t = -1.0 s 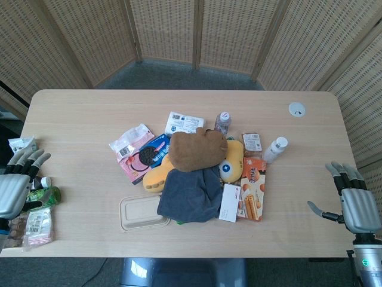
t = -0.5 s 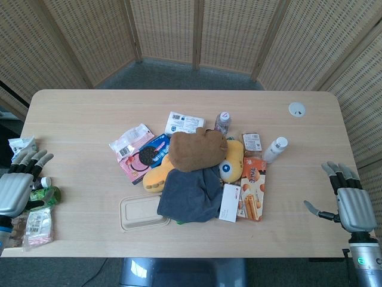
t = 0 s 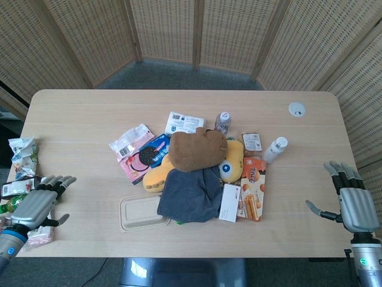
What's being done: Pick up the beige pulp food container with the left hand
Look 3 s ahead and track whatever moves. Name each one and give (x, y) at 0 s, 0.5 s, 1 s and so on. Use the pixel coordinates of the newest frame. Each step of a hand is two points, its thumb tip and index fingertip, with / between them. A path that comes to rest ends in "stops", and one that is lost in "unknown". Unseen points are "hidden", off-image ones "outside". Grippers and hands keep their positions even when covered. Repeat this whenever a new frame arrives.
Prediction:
beige pulp food container: (145, 212) (145, 212) (145, 212) (145, 212) (144, 212) (135, 196) (124, 161)
orange plush toy: (162, 173) (162, 173) (162, 173) (162, 173) (162, 173) (160, 168) (154, 163)
left hand: (69, 215)/(76, 179) (91, 231)/(101, 191) (120, 233)/(132, 194) (133, 231)/(143, 194) (139, 226)/(146, 193) (132, 209)/(134, 177) (119, 176)/(120, 146)
right hand: (306, 201)/(324, 164) (312, 201)/(332, 163) (323, 202)/(345, 166) (329, 203)/(353, 167) (331, 203)/(356, 167) (329, 203)/(353, 167) (326, 203)/(349, 167)

